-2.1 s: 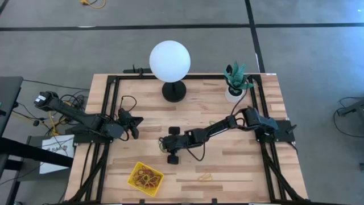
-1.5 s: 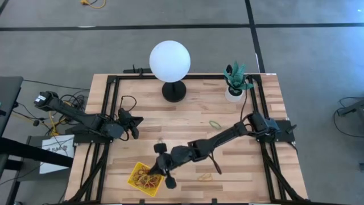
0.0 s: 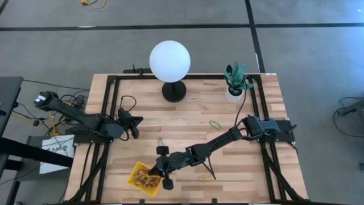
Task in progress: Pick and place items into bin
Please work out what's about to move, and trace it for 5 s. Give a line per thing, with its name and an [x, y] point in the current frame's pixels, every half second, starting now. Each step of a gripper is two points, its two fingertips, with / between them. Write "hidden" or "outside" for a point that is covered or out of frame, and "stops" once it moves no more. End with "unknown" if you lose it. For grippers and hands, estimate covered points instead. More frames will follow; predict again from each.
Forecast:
yellow rubber band: [205, 178] hidden hidden hidden hidden hidden hidden [145, 178] stops
robot's left gripper: [143, 117]/[143, 118] [143, 117]/[143, 118] [142, 117]/[143, 118] [143, 117]/[143, 118] [143, 117]/[143, 118] [143, 117]/[143, 118] [143, 117]/[143, 118] [143, 117]/[143, 118] [143, 117]/[143, 118] [143, 117]/[143, 118] [148, 125]/[149, 126]
robot's right gripper: [148, 174]/[148, 173] [158, 176]/[158, 173] [196, 185]/[196, 181] [203, 181]/[203, 178] [205, 178]/[205, 175] [205, 178]/[205, 175] [192, 180]/[192, 180] [149, 175]/[149, 174] [146, 176]/[146, 176] [148, 178]/[147, 174] [181, 163]/[180, 159]

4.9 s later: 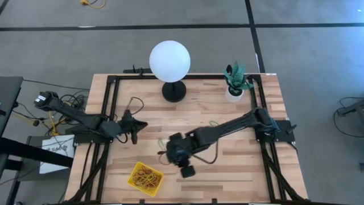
green rubber band: [215, 125] [215, 125] [215, 125] [215, 125] [215, 125] [190, 132] [159, 163] [152, 175] [152, 180] stops
robot's left gripper: [147, 123]/[147, 123] [149, 134]/[149, 135] [155, 137]/[155, 138] [158, 139]/[158, 140] [158, 139]/[158, 140] [160, 138]/[160, 139] [159, 127]/[160, 128] [158, 127]/[158, 128] [158, 129]/[158, 130] [157, 144]/[156, 145] [160, 149]/[158, 154]
robot's right gripper: [174, 165]/[173, 161] [210, 148]/[210, 144] [221, 130]/[222, 127] [217, 130]/[218, 127] [217, 128]/[217, 127] [191, 134]/[191, 133] [162, 165]/[162, 165] [153, 181]/[153, 181] [156, 183]/[156, 180] [180, 159]/[179, 156] [206, 150]/[206, 147]

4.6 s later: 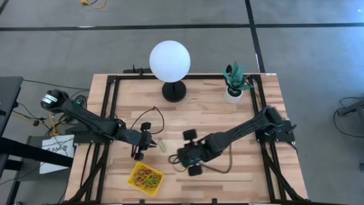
narrow green rubber band: [162, 145] [162, 146] [162, 146] [155, 161] [144, 179] [145, 179] stops
robot's left gripper: [157, 144]/[156, 146] [160, 148]/[159, 153] [163, 146]/[162, 150] [165, 151]/[165, 151] [140, 184]/[140, 184] [143, 175]/[143, 176] [145, 165]/[146, 169] [132, 132]/[133, 136] [133, 132]/[134, 137] [139, 133]/[138, 137] [142, 120]/[141, 124]
robot's right gripper: [184, 156]/[183, 153] [208, 150]/[208, 147] [213, 156]/[214, 153] [216, 163]/[216, 161] [217, 165]/[217, 162] [214, 162]/[215, 160] [209, 155]/[211, 153] [215, 139]/[215, 137] [226, 136]/[226, 134] [236, 146]/[234, 143] [236, 131]/[235, 129]

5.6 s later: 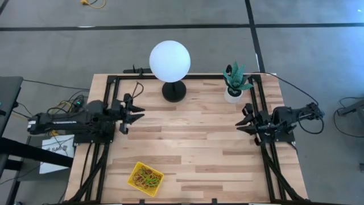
robot's left gripper: [145, 111]/[145, 115] [131, 107]/[131, 111] [136, 110]/[136, 114] [139, 111]/[139, 115] [142, 117]/[142, 120] [143, 114]/[143, 117] stops
robot's right gripper: [237, 128]/[236, 125] [236, 128]/[235, 125] [233, 126]/[233, 123] [232, 126]/[231, 123] [228, 126]/[228, 123] stops

